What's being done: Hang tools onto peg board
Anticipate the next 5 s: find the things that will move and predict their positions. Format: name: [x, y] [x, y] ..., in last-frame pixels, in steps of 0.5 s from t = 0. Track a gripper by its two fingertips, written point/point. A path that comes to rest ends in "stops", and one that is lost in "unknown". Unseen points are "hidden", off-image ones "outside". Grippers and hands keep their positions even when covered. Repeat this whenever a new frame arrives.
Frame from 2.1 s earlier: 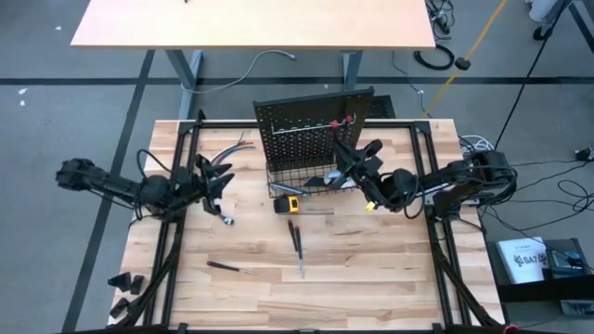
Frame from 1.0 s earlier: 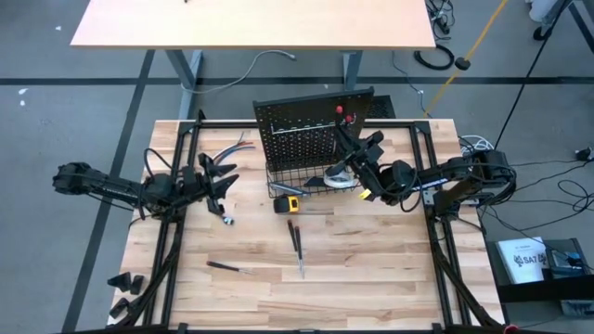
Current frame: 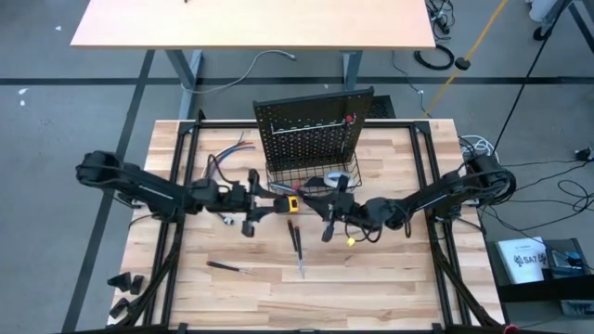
red-capped black screwdriver: [303, 199] [290, 206] [290, 206] [288, 203] [287, 201] [288, 202] [289, 202] [304, 177] [323, 151] [333, 137] [334, 134]
robot's left gripper: [283, 197]/[282, 208] [291, 198]/[291, 209] [291, 200]/[291, 209] [290, 196]/[291, 200] [285, 190]/[285, 194] [288, 195]/[288, 198] [288, 195]/[288, 198] [283, 184]/[287, 200] [261, 170]/[267, 189] stops
robot's right gripper: [304, 198]/[305, 197] [289, 207]/[289, 206] [289, 205]/[290, 204] [289, 207]/[292, 200] [290, 206]/[293, 194] [274, 199]/[279, 183] [276, 194]/[278, 186] [285, 178]/[286, 175] [324, 128]/[327, 126] [331, 122]/[334, 121] [334, 114]/[336, 113]

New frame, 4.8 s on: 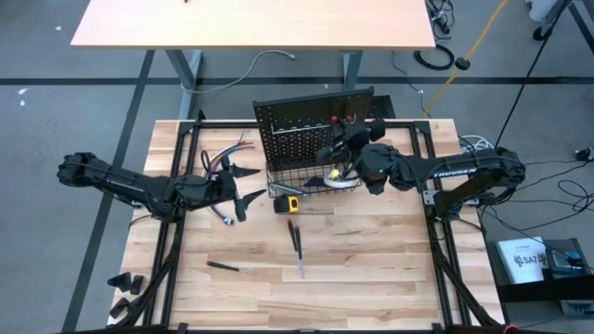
robot's left gripper: [260, 170]/[266, 189] [260, 170]/[266, 189] [260, 171]/[266, 189] [260, 171]/[266, 189] [263, 177]/[267, 197] [267, 207]/[262, 227] [260, 234]/[255, 252] [225, 266]/[218, 283] [222, 259]/[217, 276] [221, 264]/[220, 267] [238, 271]/[237, 274]
robot's right gripper: [333, 118]/[335, 117] [332, 114]/[335, 113] [329, 117]/[336, 114] [321, 126]/[338, 117] [321, 136]/[340, 126] [306, 188]/[318, 172] [298, 222]/[307, 208] [294, 235]/[303, 221] [292, 234]/[301, 219] [293, 233]/[302, 219] [281, 253]/[286, 238]

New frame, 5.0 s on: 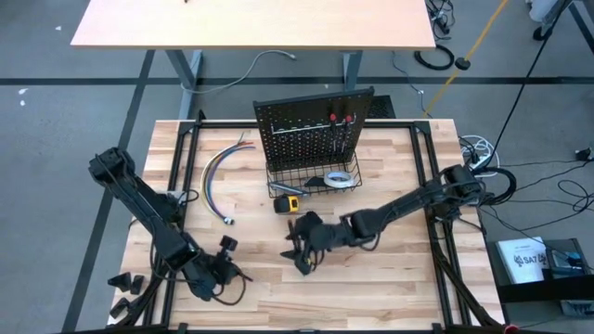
red-capped black screwdriver: [238, 271] [257, 263] [265, 252] [267, 249] [265, 251] [265, 250] [266, 250] [267, 248] [268, 243] [274, 229] [287, 203]
robot's left gripper: [238, 271]/[237, 274] [259, 259]/[257, 261] [265, 245]/[264, 248] [266, 246]/[264, 249] [266, 246]/[264, 249] [266, 246]/[265, 249] [266, 246]/[264, 249] [267, 240]/[265, 245] [259, 234]/[256, 244] [241, 225]/[241, 236] [241, 229]/[241, 242]
robot's right gripper: [281, 253]/[286, 238] [269, 254]/[274, 247] [267, 257]/[271, 250] [268, 256]/[270, 252] [269, 254]/[269, 254] [266, 253]/[267, 249] [268, 256]/[270, 251] [269, 253]/[269, 253] [267, 246]/[267, 245] [274, 237]/[274, 236] [292, 206]/[293, 205]

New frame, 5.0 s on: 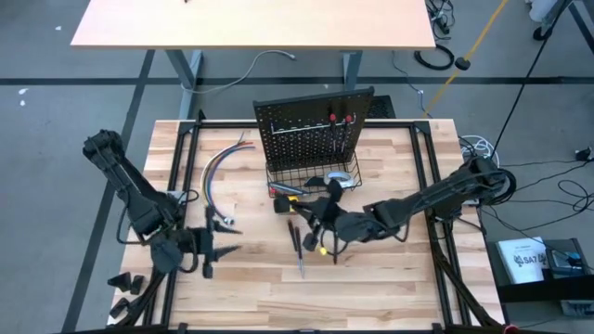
red-capped black screwdriver: [288, 201] [300, 203] [312, 185] [318, 182] [311, 186] [305, 184] [305, 184] [300, 180] [305, 183] [305, 184] [311, 176]
robot's left gripper: [243, 233]/[242, 246] [265, 225]/[263, 238] [282, 192]/[280, 204] [301, 179]/[301, 192] [302, 175]/[302, 188] [304, 175]/[304, 187] [304, 179]/[304, 183] [298, 172]/[298, 176] [302, 175]/[303, 179] stops
robot's right gripper: [293, 205]/[294, 204] [306, 205]/[307, 204] [323, 182]/[323, 180] [316, 185]/[316, 184] [309, 186]/[309, 185] [305, 185]/[306, 184] [305, 185]/[306, 180] [308, 188]/[312, 173] [298, 186]/[303, 168] [292, 182]/[296, 167] [292, 177]/[294, 170]

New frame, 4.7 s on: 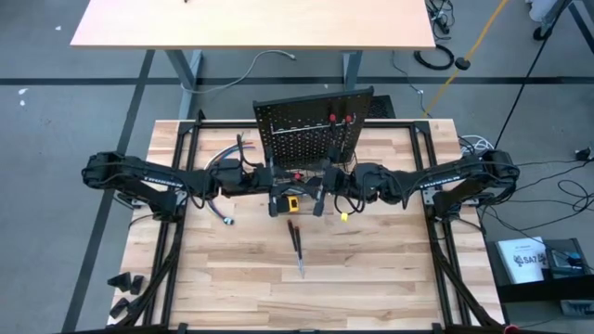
red-capped black screwdriver: [305, 185] [314, 172] [323, 160] [328, 147] [327, 135] [324, 134] [322, 134] stops
robot's left gripper: [303, 177]/[303, 180] [303, 177]/[303, 182] [299, 173]/[301, 189] [276, 164]/[278, 181] [272, 162]/[275, 178] [271, 161]/[275, 177] [271, 161]/[275, 177] [271, 161]/[275, 177] [271, 161]/[275, 177] [275, 183]/[273, 199] [272, 204]/[266, 220]
robot's right gripper: [291, 179]/[295, 167] [293, 176]/[293, 173] [299, 167]/[300, 164] [324, 130]/[327, 127] [325, 119]/[327, 117] [321, 117]/[323, 115] [318, 116]/[320, 114] [313, 120]/[323, 111] [311, 125]/[325, 112] [299, 175]/[306, 157] [285, 230]/[288, 216]

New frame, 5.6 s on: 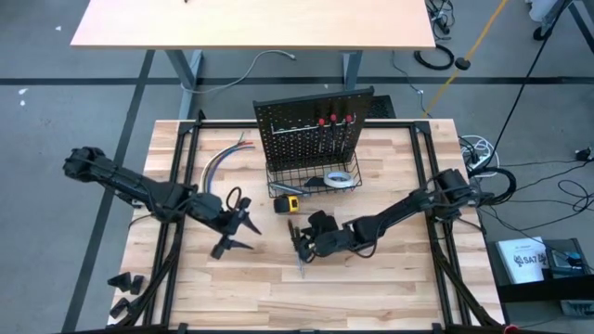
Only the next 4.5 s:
red-capped black screwdriver: [295, 243] [295, 243] [299, 242] [294, 250] [287, 259] [279, 268] [281, 297] [293, 316] [298, 316] [298, 316]
red-capped black screwdriver: [300, 251] [300, 251] [302, 250] [296, 249] [288, 247] [280, 246] [279, 224] [279, 221] [280, 225] [286, 184]
robot's left gripper: [260, 234]/[253, 249] [257, 239]/[249, 253] [257, 238]/[250, 252] [258, 236]/[251, 250] [258, 237]/[251, 252] [258, 246]/[248, 260] [239, 292]/[229, 298] [255, 327]/[255, 327] [257, 326]/[257, 326] [257, 276]/[257, 276]
robot's right gripper: [291, 238]/[300, 231] [289, 234]/[298, 228] [297, 238]/[304, 234] [305, 239]/[307, 238] [301, 239]/[303, 238] [267, 239]/[269, 237] [267, 210]/[268, 207] [267, 211]/[268, 208] [270, 221]/[272, 218] [274, 173]/[276, 170]

